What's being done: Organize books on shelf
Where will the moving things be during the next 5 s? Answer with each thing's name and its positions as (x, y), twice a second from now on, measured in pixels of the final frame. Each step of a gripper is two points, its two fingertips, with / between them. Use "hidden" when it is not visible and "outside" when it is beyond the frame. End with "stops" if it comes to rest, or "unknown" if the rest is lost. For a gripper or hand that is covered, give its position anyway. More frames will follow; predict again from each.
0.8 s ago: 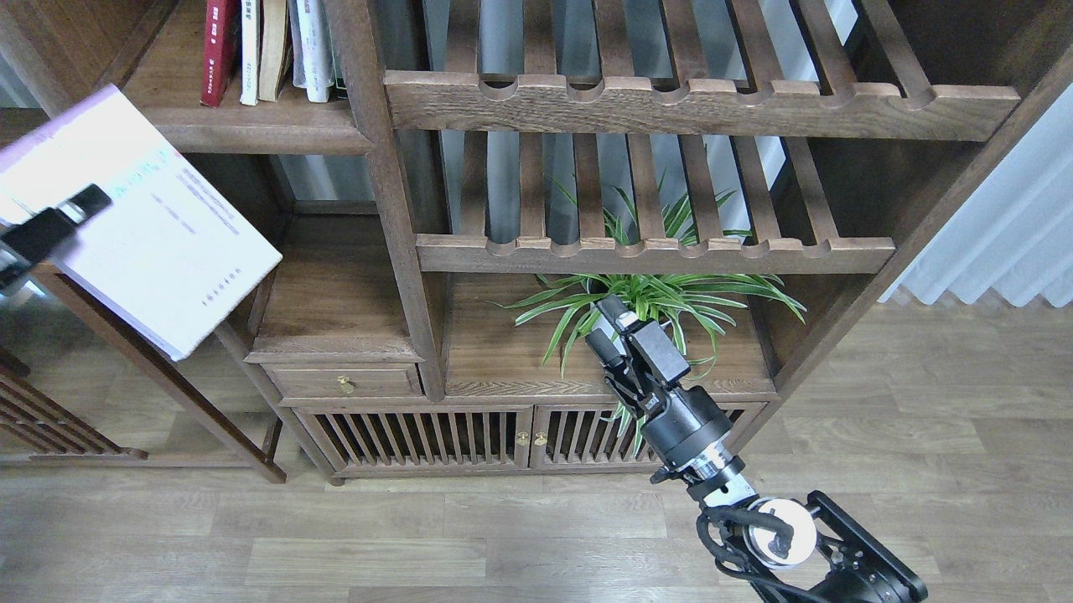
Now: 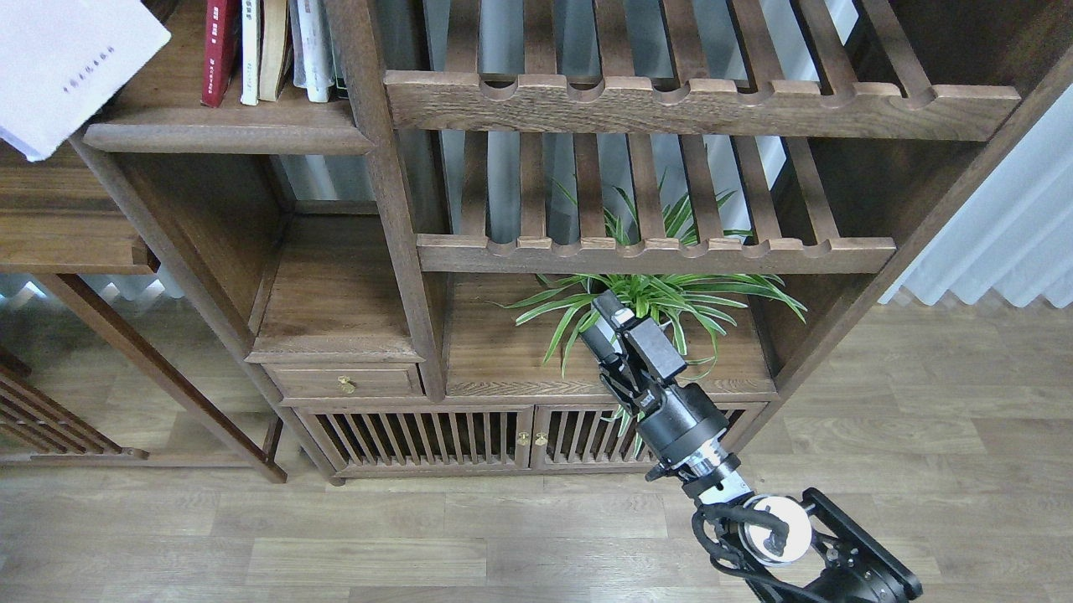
pale lavender book: (50, 40) (29, 16) (60, 6) (113, 5) hidden hidden (178, 13) (188, 20) (200, 28) (203, 35) (200, 41)

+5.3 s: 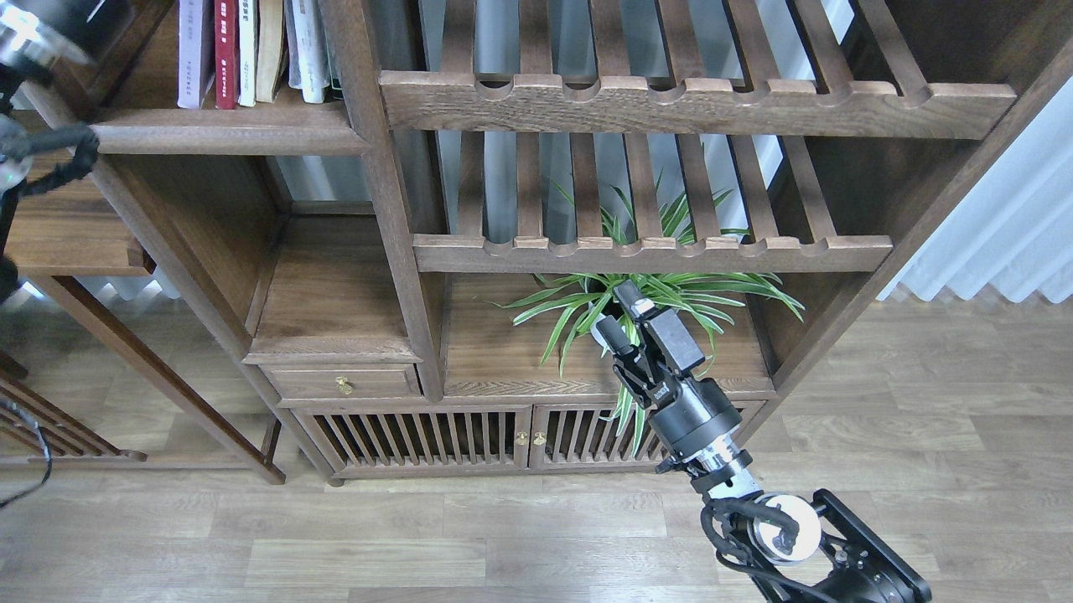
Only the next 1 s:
robot's left gripper: outside outside (137, 46)/(220, 106)

